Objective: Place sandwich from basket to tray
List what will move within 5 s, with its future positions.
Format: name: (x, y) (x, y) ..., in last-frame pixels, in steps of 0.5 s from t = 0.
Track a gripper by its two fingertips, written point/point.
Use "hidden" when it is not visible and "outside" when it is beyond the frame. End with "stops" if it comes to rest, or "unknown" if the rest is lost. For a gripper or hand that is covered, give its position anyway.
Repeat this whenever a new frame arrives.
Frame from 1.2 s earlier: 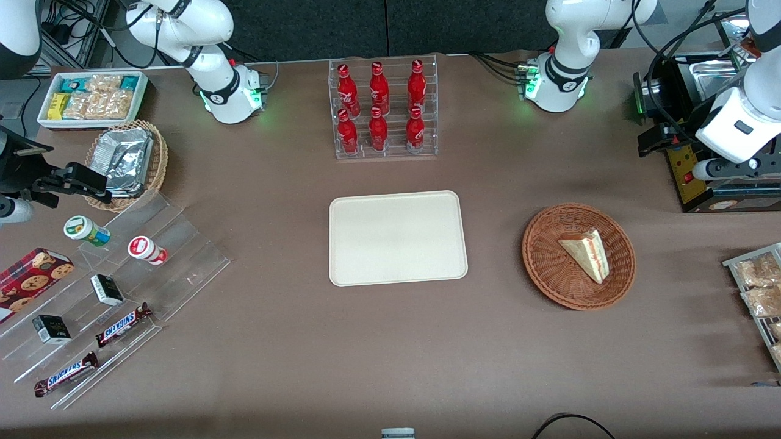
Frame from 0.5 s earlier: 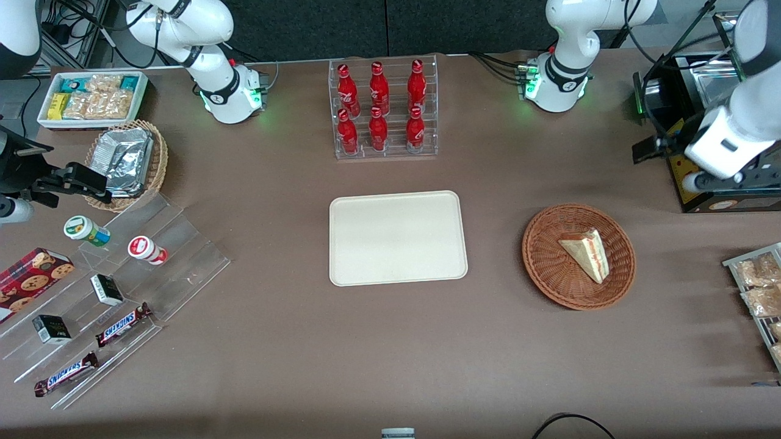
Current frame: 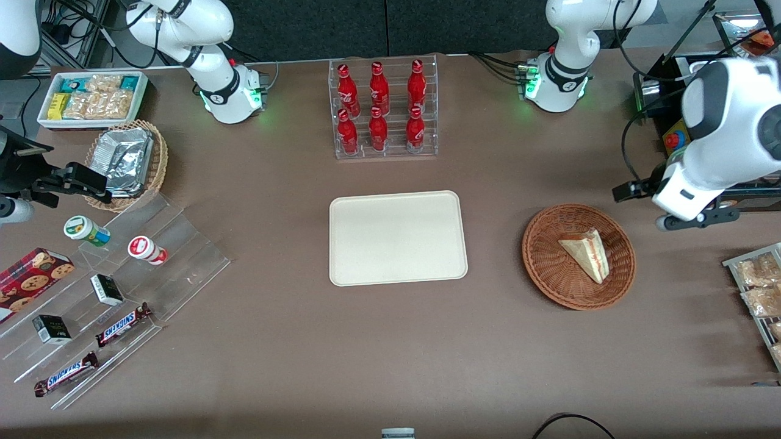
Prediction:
triangular sandwich: (587, 254) (587, 254) (587, 254) (587, 254) (587, 254) (587, 253) (569, 245) (490, 236) (450, 236) (411, 238) (403, 239)
gripper: (618, 199)/(658, 192) (601, 239)/(633, 221) (586, 252)/(613, 232) (580, 251)/(605, 232) (577, 254)/(597, 238) (582, 247)/(590, 240) (566, 237)/(572, 234) (485, 222)/(491, 219) (422, 224)/(428, 222) (402, 226)/(408, 225) (401, 227)/(407, 227)

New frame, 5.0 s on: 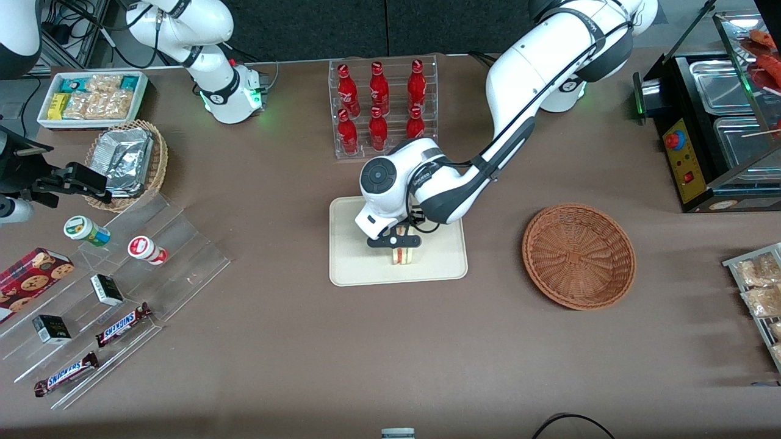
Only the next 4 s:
gripper: (401, 227)/(407, 227) (402, 228)/(407, 228) (401, 229)/(409, 228) (390, 230)/(419, 228) (391, 229)/(424, 226) (444, 253)/(480, 243) (506, 257)/(544, 247) (563, 248)/(605, 242) (601, 207)/(647, 209)

